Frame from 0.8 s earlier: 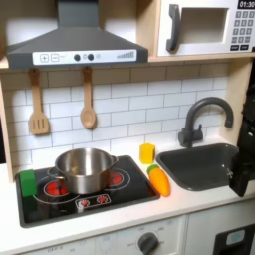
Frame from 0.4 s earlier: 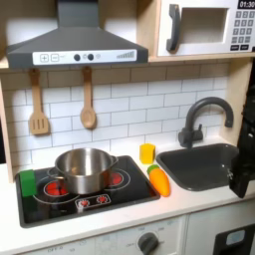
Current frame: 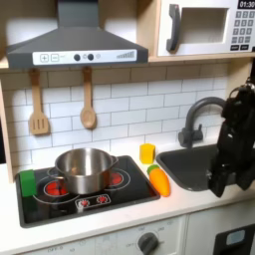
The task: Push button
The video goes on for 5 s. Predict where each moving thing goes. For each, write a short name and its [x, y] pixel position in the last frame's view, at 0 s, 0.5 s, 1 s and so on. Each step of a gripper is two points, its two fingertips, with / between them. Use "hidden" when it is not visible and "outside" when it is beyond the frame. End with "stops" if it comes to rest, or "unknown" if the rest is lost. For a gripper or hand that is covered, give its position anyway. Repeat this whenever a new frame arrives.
gripper: [217, 192]/[238, 186] [190, 176]/[195, 175] [163, 147]/[163, 147] [141, 117]/[141, 117] [127, 102]/[127, 102] [116, 84]/[116, 84] [106, 74]/[106, 74] [95, 69]/[95, 69] [93, 61]/[93, 61] [92, 55]/[92, 55] [91, 55]/[91, 55]

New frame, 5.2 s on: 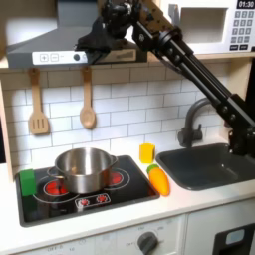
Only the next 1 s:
gripper: [90, 55]/[90, 55] [107, 67]/[107, 67] [169, 93]/[176, 93]

